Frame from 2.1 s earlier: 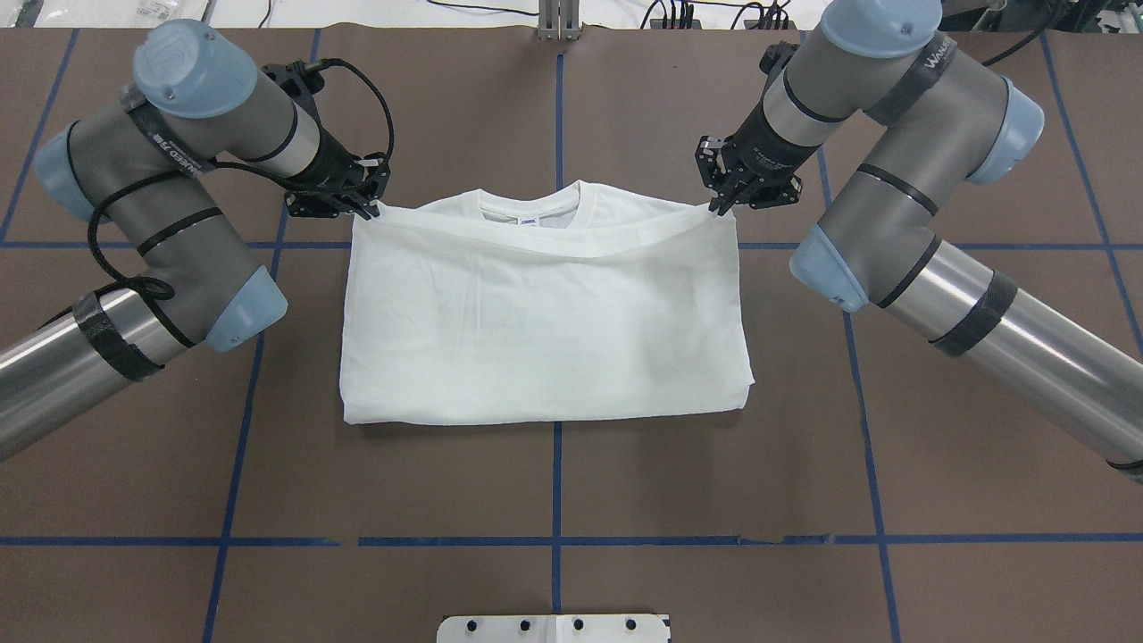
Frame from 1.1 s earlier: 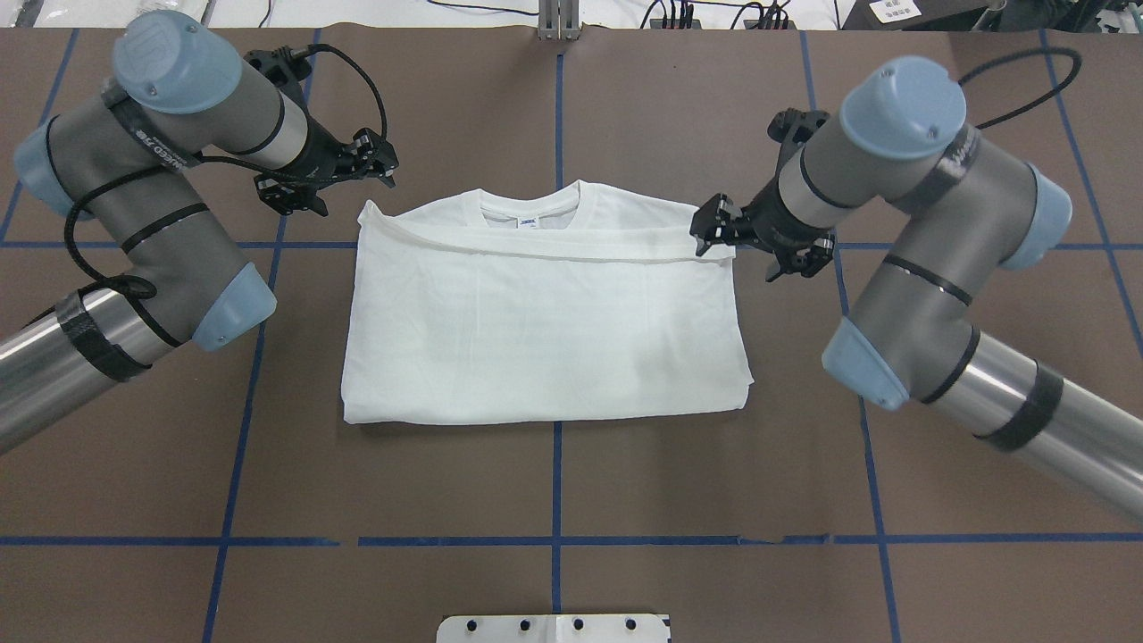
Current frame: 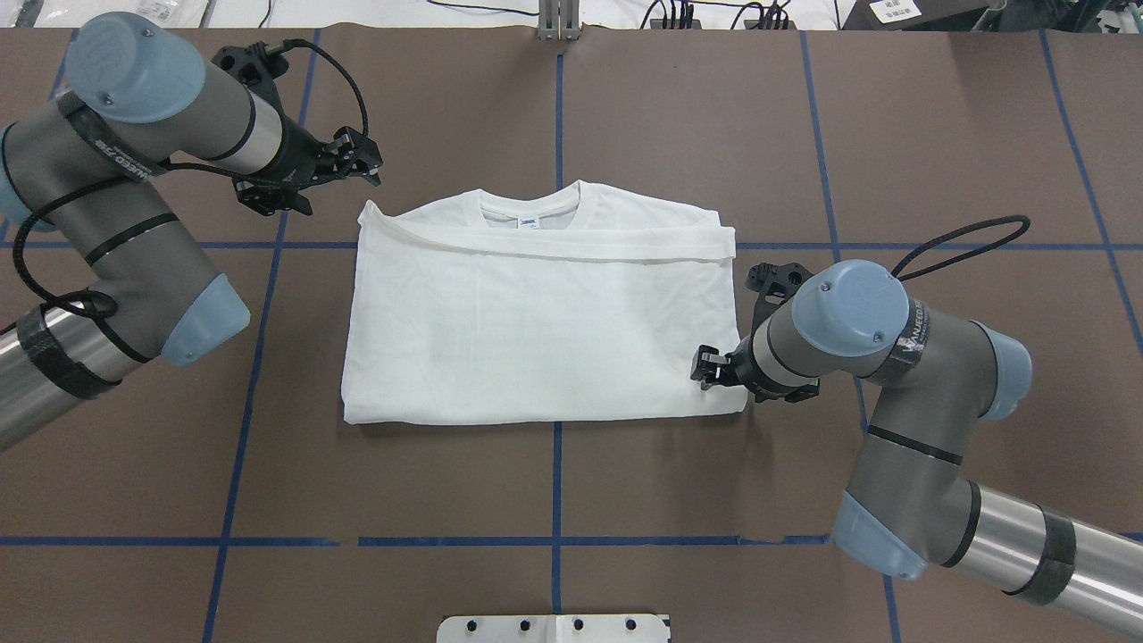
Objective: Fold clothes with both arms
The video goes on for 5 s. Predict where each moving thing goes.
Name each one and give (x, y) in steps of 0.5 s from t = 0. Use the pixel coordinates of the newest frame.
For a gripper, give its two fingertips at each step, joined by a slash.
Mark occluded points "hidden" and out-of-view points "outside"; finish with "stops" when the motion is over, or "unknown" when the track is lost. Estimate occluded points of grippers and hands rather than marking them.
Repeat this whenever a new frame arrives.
white T-shirt: (546, 311) (546, 311) (597, 329) (657, 361) (720, 440) (731, 457) (735, 466) (739, 476) stops
robot's left gripper: (311, 207)/(373, 181) (308, 203)/(371, 176) (309, 200)/(371, 173) (308, 198)/(372, 171) (305, 191)/(369, 164) (306, 190)/(371, 163) (335, 221)/(400, 197) (433, 373)/(497, 345) (475, 488)/(539, 458) (482, 493)/(543, 465) (493, 485)/(547, 459)
robot's right gripper: (705, 383)/(757, 395) (730, 385)/(731, 386) (787, 391)/(789, 391) (856, 447)/(858, 448) (892, 606)/(894, 607) outside (760, 570)/(822, 588) (731, 388)/(803, 420) (734, 332)/(805, 369) (736, 327)/(806, 364) (740, 324)/(810, 361)

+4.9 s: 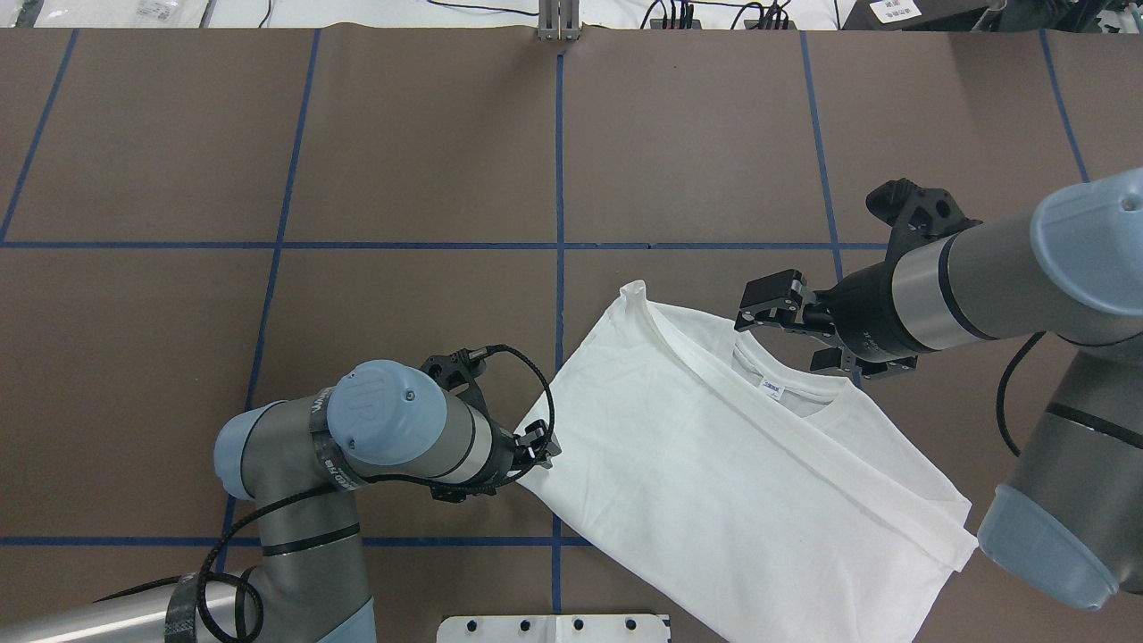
white T-shirt: (739, 477) (739, 477) (732, 467) (696, 445) (636, 395) (597, 343) (568, 296) stops
robot's left gripper: (492, 485)/(547, 459) (503, 479)/(539, 462) (518, 451)/(519, 450) (485, 369)/(486, 368) (439, 279)/(440, 279) (440, 188)/(441, 188) (463, 131)/(464, 130) (445, 121)/(469, 112) (387, 126)/(441, 109) (327, 165)/(386, 155) (278, 201)/(344, 195)
robot's right gripper: (740, 324)/(809, 361) (742, 323)/(811, 360) (743, 321)/(812, 359) (742, 321)/(811, 358) (740, 321)/(809, 358) (739, 321)/(808, 359) (739, 321)/(808, 358) (739, 319)/(808, 355) (725, 293)/(797, 316) (678, 269)/(752, 275) (618, 273)/(684, 267)

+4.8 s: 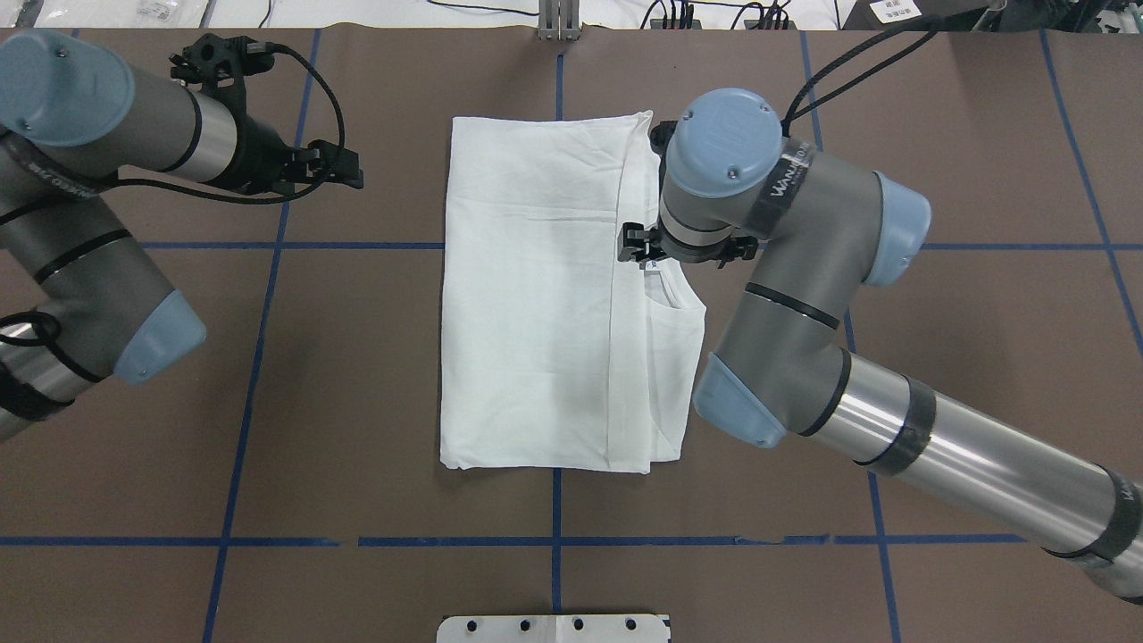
robot's left gripper: (295, 188)/(358, 182) (273, 207)/(339, 201) (273, 212)/(339, 206) (274, 213)/(341, 207) (278, 215)/(344, 209) (281, 215)/(347, 209) (285, 218)/(351, 212) (291, 223)/(356, 217) stops
robot's right gripper: (642, 264)/(713, 262) (605, 295)/(669, 287) (603, 318)/(666, 308) (605, 327)/(667, 316) (609, 328)/(671, 317) (623, 326)/(685, 314) (643, 324)/(705, 312) (696, 335)/(760, 319) (704, 335)/(771, 317) (645, 373)/(712, 350) (606, 420)/(671, 392)

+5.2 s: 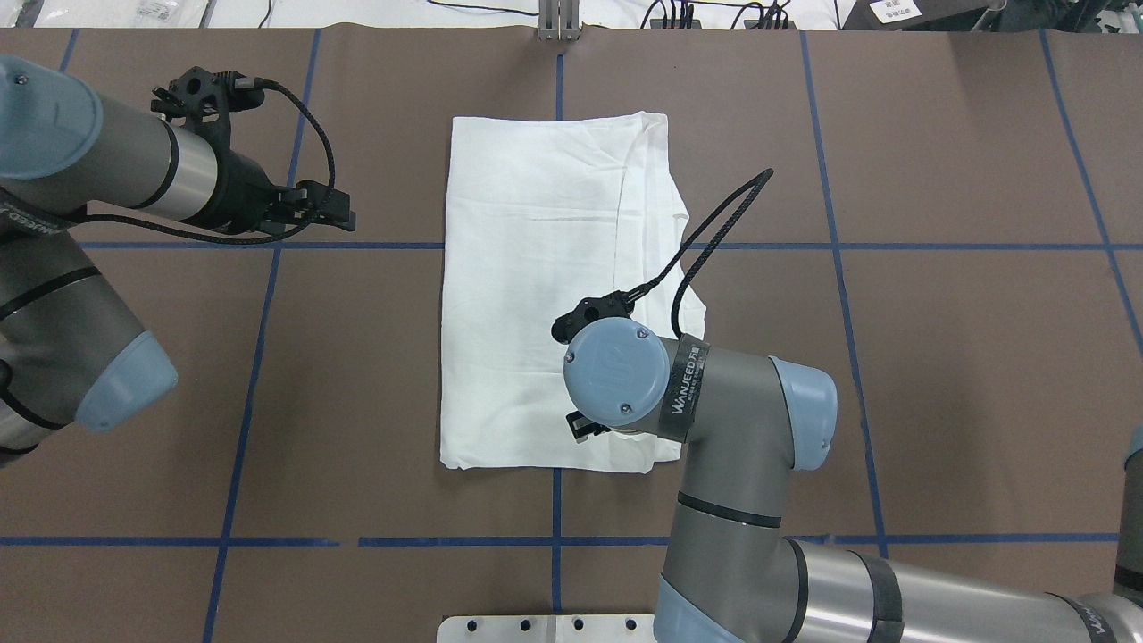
robot's right gripper: (604, 424)/(668, 394) (602, 437)/(664, 406) (608, 441)/(668, 410) (620, 436)/(680, 405) (631, 430)/(691, 400) (673, 416)/(734, 388) (723, 395)/(789, 367) (651, 351)/(718, 326) (606, 342)/(668, 319) (617, 352)/(678, 329) (629, 357)/(690, 334)

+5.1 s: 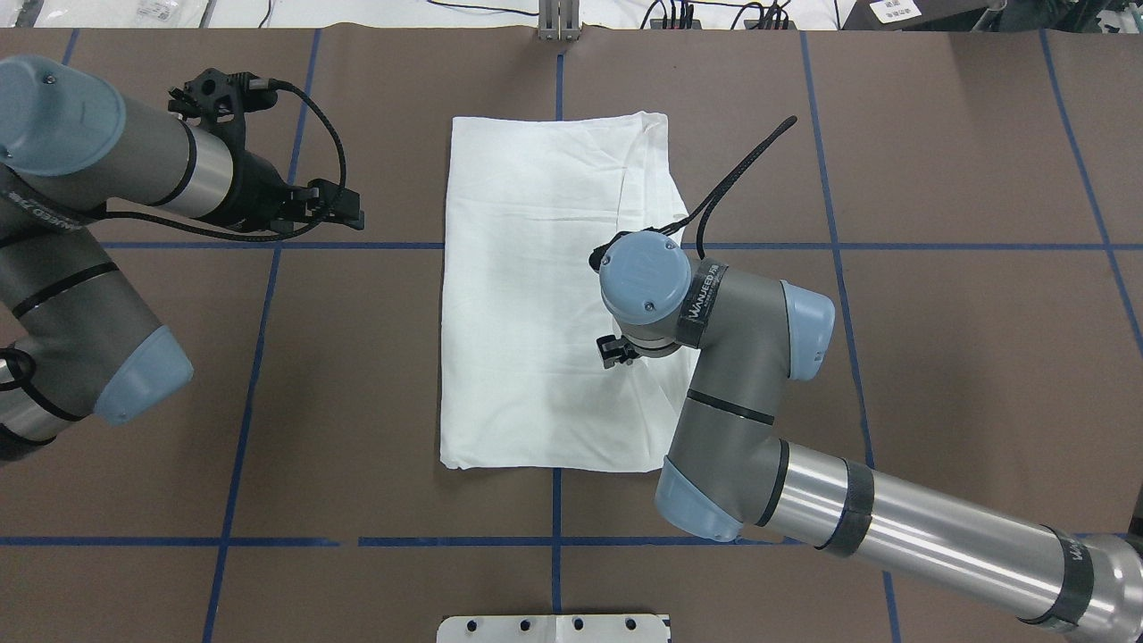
robot's left gripper: (294, 227)/(359, 222) (296, 227)/(360, 222) (298, 228)/(362, 222) (308, 243)/(373, 235) (383, 352)/(445, 329) (432, 445)/(492, 420) (441, 455)/(495, 434) (453, 450)/(489, 436) (468, 435)/(471, 434) (464, 426)/(467, 424) (468, 421)/(471, 420)
robot's right gripper: (630, 357)/(690, 334) (647, 344)/(707, 322) (696, 338)/(758, 316) (694, 328)/(760, 306) (685, 329)/(757, 310) (677, 331)/(751, 317) (667, 332)/(741, 320) (667, 333)/(741, 321) (655, 359)/(730, 357) (636, 410)/(707, 432) (636, 420)/(698, 455)

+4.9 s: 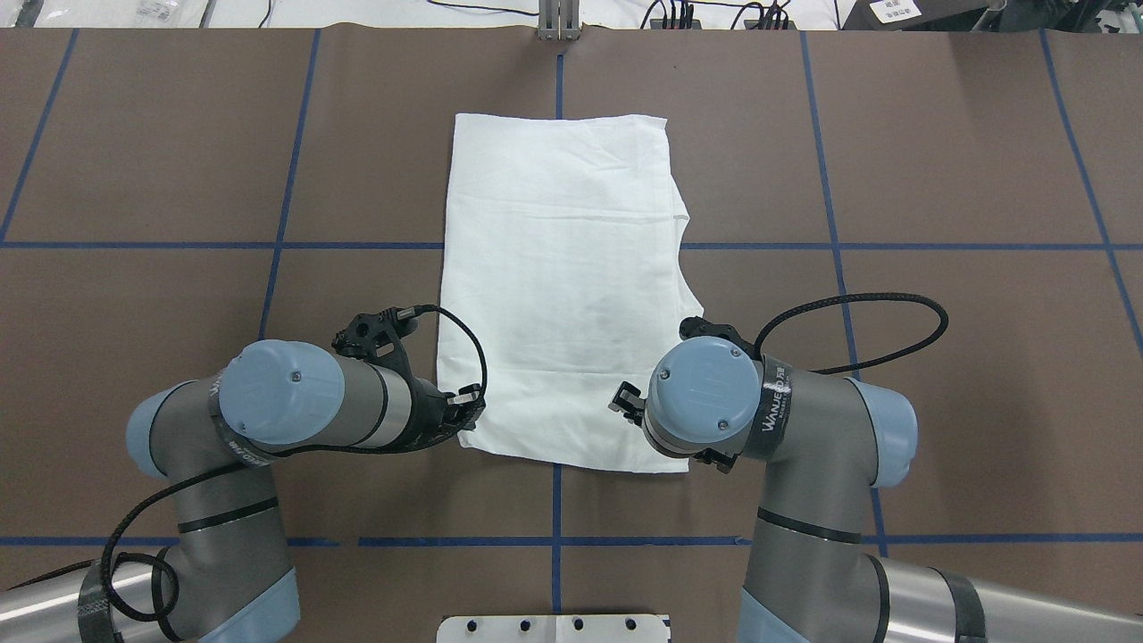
white T-shirt: (566, 293) (566, 293) (566, 293) (566, 292) (566, 291) (568, 293) (571, 295) (573, 296) (575, 301) (580, 352) (566, 432)
robot's left gripper: (467, 422)/(470, 420) (476, 416)/(478, 415) (477, 414)/(480, 413) (476, 412)/(479, 411) (475, 409)/(478, 408) (475, 408)/(477, 407) (475, 408)/(477, 407) (475, 408)/(477, 407) (474, 409)/(477, 408) (475, 475)/(478, 474) (464, 577)/(468, 576)
robot's right gripper: (636, 418)/(699, 453) (634, 435)/(695, 470) (636, 442)/(697, 477) (635, 444)/(696, 478) (639, 447)/(690, 476) (643, 452)/(684, 474) (643, 453)/(676, 472) (649, 460)/(653, 463) (643, 461)/(647, 463) (632, 519)/(637, 521) (641, 573)/(647, 575)

